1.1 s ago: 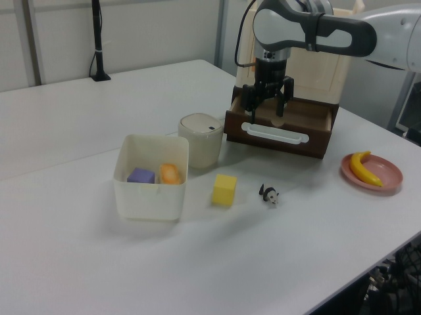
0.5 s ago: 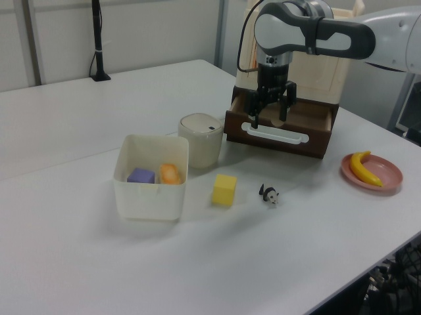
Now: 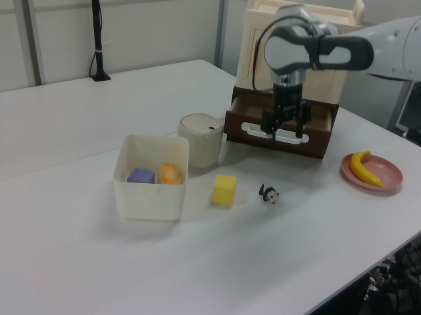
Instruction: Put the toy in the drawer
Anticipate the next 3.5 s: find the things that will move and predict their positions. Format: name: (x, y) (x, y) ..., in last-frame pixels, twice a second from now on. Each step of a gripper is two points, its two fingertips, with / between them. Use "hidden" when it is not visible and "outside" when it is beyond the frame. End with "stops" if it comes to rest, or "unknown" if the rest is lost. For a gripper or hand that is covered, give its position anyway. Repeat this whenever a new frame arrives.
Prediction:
black and white panda toy: (269, 194) (269, 194) (269, 194) (269, 186) (266, 145) (274, 104) (277, 113) (276, 121)
gripper: (298, 137)/(273, 144) (291, 166)/(267, 173) (282, 186)/(259, 194) (278, 197)/(270, 201) (274, 154)/(266, 155) (280, 107)/(271, 105) (285, 120)/(276, 118) (296, 116)/(274, 112)

